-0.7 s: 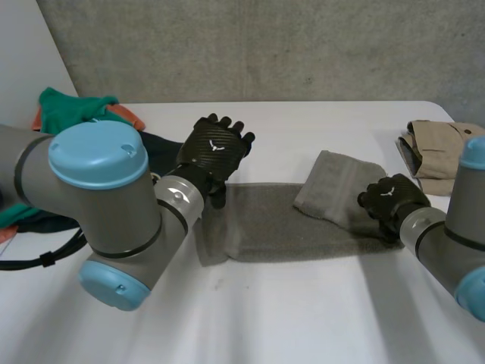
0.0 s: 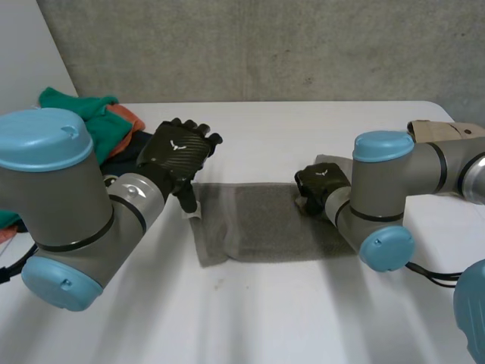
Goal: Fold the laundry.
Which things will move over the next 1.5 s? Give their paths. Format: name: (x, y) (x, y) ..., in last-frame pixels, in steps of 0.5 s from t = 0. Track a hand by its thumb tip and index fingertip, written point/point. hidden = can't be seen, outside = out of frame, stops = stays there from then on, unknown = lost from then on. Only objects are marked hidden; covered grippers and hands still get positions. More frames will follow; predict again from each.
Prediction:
gray towel: (285, 215) (254, 217) (238, 222) (223, 227)
left robot hand: (190, 210)/(218, 140) (138, 171)/(155, 90) (136, 174)/(150, 96) (133, 177)/(145, 101)
right robot hand: (307, 206)/(299, 187) (191, 240)/(174, 221) (185, 255)/(166, 238) (179, 271)/(159, 255)

